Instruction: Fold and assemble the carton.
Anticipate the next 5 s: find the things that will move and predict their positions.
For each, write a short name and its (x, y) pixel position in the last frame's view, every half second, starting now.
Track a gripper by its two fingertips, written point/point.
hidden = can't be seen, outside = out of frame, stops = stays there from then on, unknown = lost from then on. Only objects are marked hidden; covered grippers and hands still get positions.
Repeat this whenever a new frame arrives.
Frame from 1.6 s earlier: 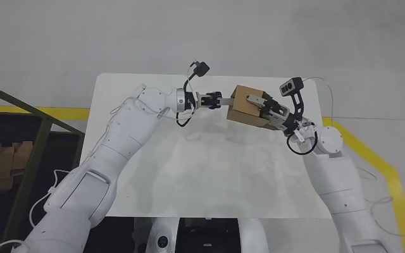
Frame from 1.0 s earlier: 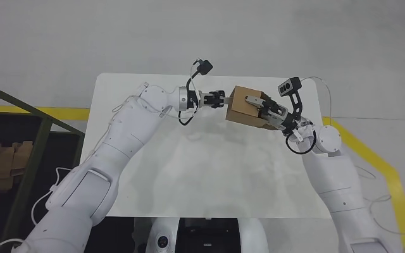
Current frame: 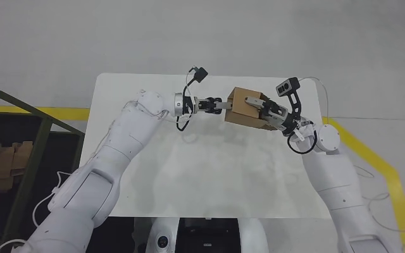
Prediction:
brown cardboard carton: (249, 109) (249, 109) (249, 108) (249, 108) (245, 112) (232, 125) (221, 133) stops
robot's left gripper: (222, 106)/(232, 106) (225, 107)/(234, 106) (228, 106)/(237, 105) (219, 100)/(229, 100) (207, 90)/(217, 104) (196, 91)/(206, 118) (189, 94)/(199, 123) (189, 95)/(199, 125) (195, 102)/(205, 134) (196, 110)/(201, 142) (203, 112)/(206, 145)
robot's right gripper: (245, 98)/(245, 98) (246, 98)/(245, 99) (245, 98)/(245, 99) (246, 98)/(245, 98) (237, 103)/(237, 103) (221, 118)/(221, 118) (212, 124)/(213, 126) (223, 117)/(227, 131) (247, 118)/(247, 128) (246, 114)/(241, 123) (245, 112)/(239, 123)

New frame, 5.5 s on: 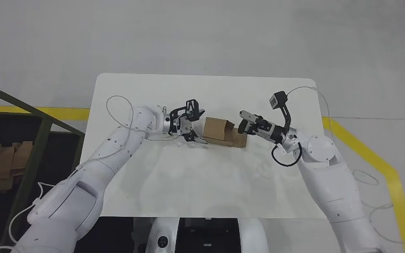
robot's left gripper: (203, 112)/(206, 145) (201, 115)/(201, 148) (207, 113)/(205, 147) (209, 113)/(206, 146) (210, 116)/(209, 144) (211, 115)/(209, 145) (212, 117)/(210, 146) stops
robot's right gripper: (242, 113)/(237, 123) (240, 117)/(238, 128) (243, 135)/(243, 141) (243, 141)/(243, 147) (235, 148)/(240, 154) (233, 147)/(233, 148) (229, 143)/(229, 143) (223, 137)/(223, 138) (238, 130)/(238, 130) (235, 128)/(235, 128) (224, 132)/(224, 132)

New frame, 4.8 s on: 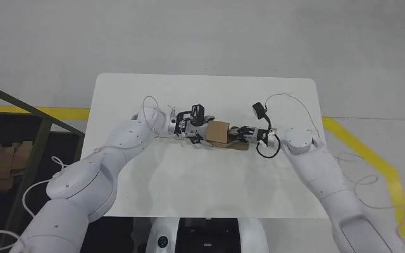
robot's right gripper: (228, 132)/(228, 132) (221, 132)/(221, 132) (232, 127)/(232, 127) (246, 132)/(246, 132) (233, 138)/(233, 138) (221, 137)/(221, 137) (219, 135)/(219, 135) (231, 130)/(232, 130) (254, 127)/(255, 129) (251, 135)/(257, 139) (244, 138)/(249, 142)

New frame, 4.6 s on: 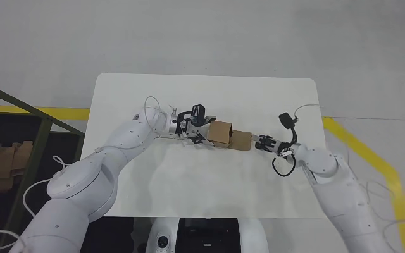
robot's right gripper: (250, 136)/(256, 140) (242, 138)/(248, 142) (238, 139)/(243, 143) (232, 141)/(235, 144) (230, 134)/(235, 140) (242, 129)/(249, 139) (240, 133)/(243, 141) (236, 122)/(239, 132) (234, 123)/(235, 137) (232, 128)/(231, 135) (232, 129)/(232, 133)

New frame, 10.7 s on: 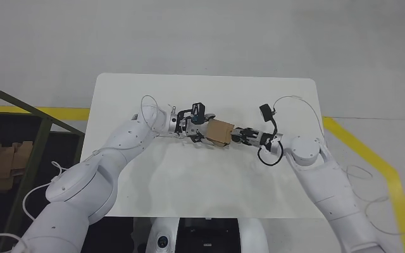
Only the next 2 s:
robot's left gripper: (214, 116)/(213, 146) (216, 116)/(214, 146) (212, 110)/(211, 144) (196, 91)/(201, 126) (162, 74)/(175, 103)
robot's right gripper: (230, 131)/(231, 132) (225, 130)/(227, 132) (236, 120)/(241, 131) (253, 104)/(252, 114) (279, 79)/(281, 86)

